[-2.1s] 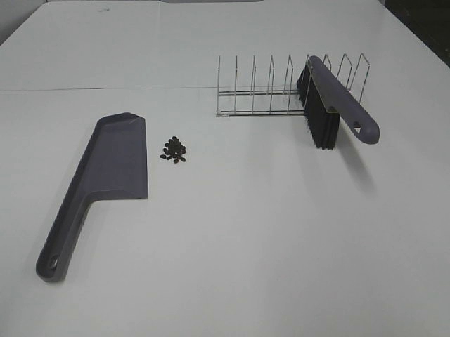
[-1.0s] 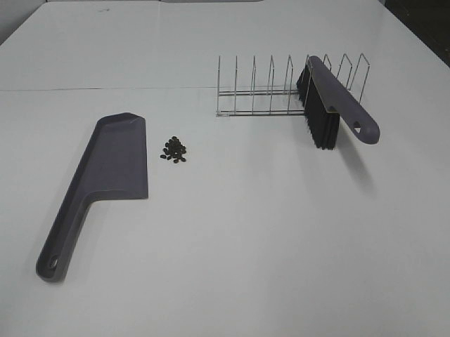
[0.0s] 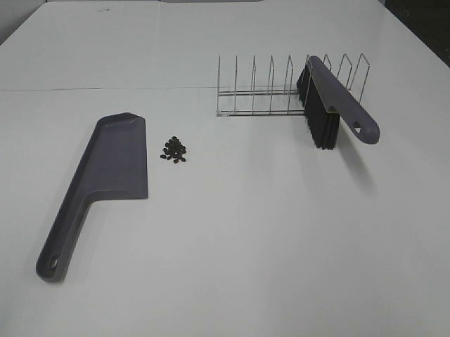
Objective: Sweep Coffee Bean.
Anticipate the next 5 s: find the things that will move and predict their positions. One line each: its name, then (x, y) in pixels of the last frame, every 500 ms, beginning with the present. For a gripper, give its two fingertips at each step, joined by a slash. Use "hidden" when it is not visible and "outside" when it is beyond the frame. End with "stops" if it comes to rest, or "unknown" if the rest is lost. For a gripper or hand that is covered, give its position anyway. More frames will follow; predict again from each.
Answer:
left gripper: outside outside outside outside outside outside outside (1, 178)/(48, 177) (23, 210)/(75, 209) (37, 233)/(93, 233) (39, 236)/(90, 236)

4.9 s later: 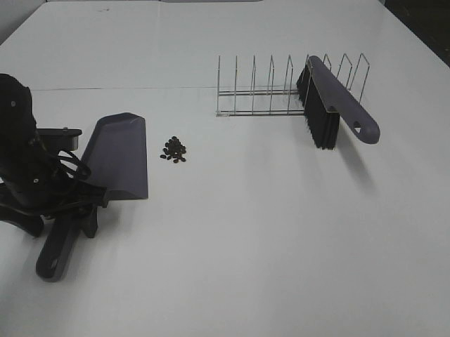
gray dustpan: (101, 180) (102, 180) (100, 175) (91, 163) (82, 150) (79, 146) (79, 148) (79, 150) (79, 154) (79, 158) (79, 159)
left gripper: (37, 236)/(91, 237) (47, 233)/(83, 234) (48, 227)/(74, 228) (36, 214)/(64, 216) (24, 201)/(53, 203) (19, 196)/(49, 198) stops
right gripper: outside outside outside outside outside outside outside outside (324, 1)/(362, 0) (314, 49)/(352, 42) (314, 76)/(346, 69)

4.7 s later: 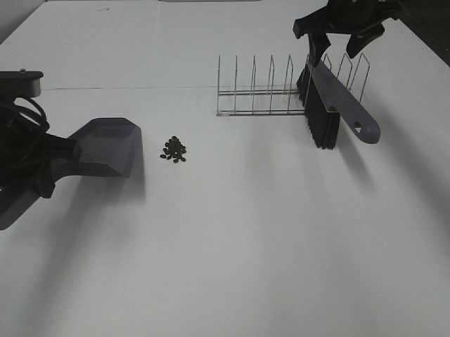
gray dustpan: (79, 159) (79, 159) (79, 159) (78, 159) (75, 156) (67, 148) (71, 152) (84, 174) (94, 193) stops
gray hand brush with black bristles: (333, 105) (329, 104) (329, 101) (336, 92) (342, 78) (347, 46) (352, 34) (356, 37) (346, 45) (319, 72) (287, 114)
left gripper: (17, 195)/(47, 197) (16, 195)/(47, 197) (16, 195)/(46, 197) (15, 195)/(45, 197) (12, 192)/(42, 194) (4, 180)/(35, 183) (8, 185)/(38, 188) (24, 217)/(53, 220) (38, 244)/(65, 247) (44, 247)/(70, 249) (44, 247)/(70, 250)
right gripper: (314, 67)/(350, 58) (313, 84)/(342, 78) (313, 94)/(337, 91) (317, 88)/(339, 83) (321, 76)/(342, 70) (324, 43)/(347, 37) (326, 29)/(350, 23) (330, 35)/(354, 27) (319, 44)/(345, 36) (291, 71)/(317, 63) (260, 112)/(284, 104)

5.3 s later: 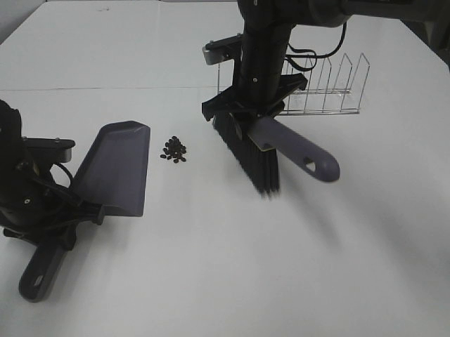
gray dustpan: (96, 193) (104, 189) (119, 197) (113, 198) (103, 201) stops
gray hand brush with black bristles: (265, 142) (242, 158) (202, 173) (208, 153) (229, 153) (209, 164) (198, 119) (315, 54) (371, 87) (375, 118) (364, 116)
dark coffee beans: (174, 150) (170, 152) (153, 159) (122, 173) (113, 173) (111, 175) (107, 180) stops
left gripper: (44, 247)/(70, 250) (51, 241)/(77, 244) (65, 247)/(91, 251) (58, 249)/(84, 253) (46, 252)/(73, 257) stops
right gripper: (240, 140)/(262, 131) (213, 152)/(236, 144) (174, 166)/(197, 157) (175, 144)/(198, 136) (199, 147)/(220, 136) (180, 162)/(202, 151) (168, 112)/(191, 103) (283, 40)/(310, 30) (345, 80)/(372, 69) (352, 114)/(379, 103) (341, 110)/(367, 100)

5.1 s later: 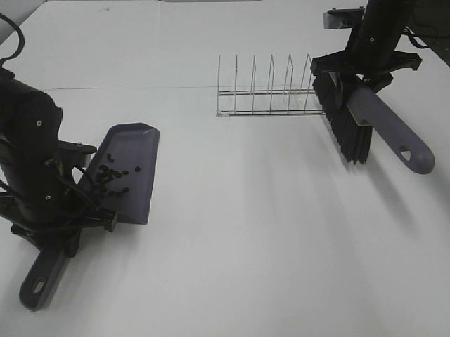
gray dustpan: (101, 201) (107, 180) stops
gray hand brush with black bristles: (363, 115) (361, 118) (357, 119) (353, 120) (348, 116) (343, 104) (343, 110) stops
dark coffee beans: (107, 180) (112, 159) stops
left gripper: (45, 253)/(72, 257) (52, 232)/(79, 236) stops
right gripper: (340, 108)/(366, 99) (338, 113)/(364, 104) (334, 112)/(359, 104) (330, 112)/(354, 103) (325, 107)/(350, 99) (321, 95)/(347, 88) (321, 102)/(348, 94) (308, 84)/(352, 76) (320, 62)/(374, 53) (369, 90)/(410, 81) (440, 165)/(445, 158)

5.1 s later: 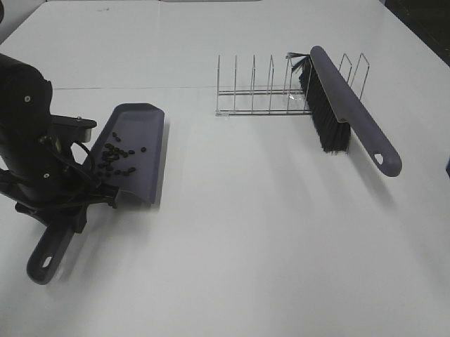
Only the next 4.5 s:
gray dustpan: (108, 178) (137, 167) (157, 168) (163, 174) stops
dark coffee beans: (113, 159) (139, 149) (158, 151) (164, 160) stops
left gripper: (51, 229)/(79, 233) (86, 224)/(114, 227) (111, 220)/(137, 223) (120, 222)/(147, 224) (83, 200)/(110, 201) (26, 164)/(49, 165) outside outside outside outside

